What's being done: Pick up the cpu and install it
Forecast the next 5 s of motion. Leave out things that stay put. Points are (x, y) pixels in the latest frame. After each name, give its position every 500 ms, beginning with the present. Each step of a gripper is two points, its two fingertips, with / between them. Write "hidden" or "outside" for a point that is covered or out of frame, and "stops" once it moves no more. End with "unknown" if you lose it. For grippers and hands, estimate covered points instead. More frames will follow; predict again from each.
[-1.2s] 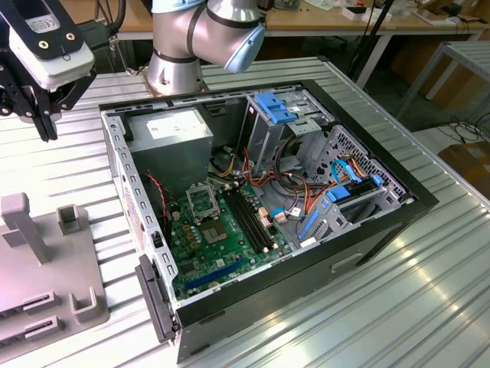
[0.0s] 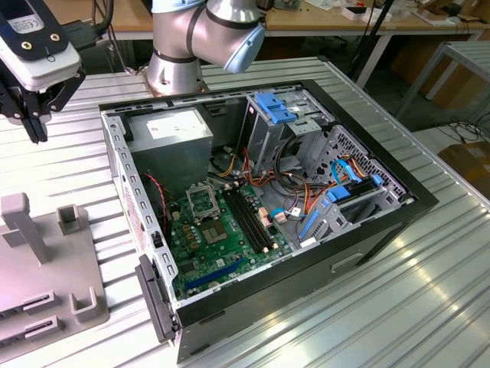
gripper: (42, 136)/(38, 137) (39, 137)/(34, 137) (38, 137)/(33, 138) (38, 137)/(33, 138) (34, 138)/(29, 138) (27, 140)/(22, 140) (16, 143)/(11, 144) (8, 146)/(2, 146) outside outside outside

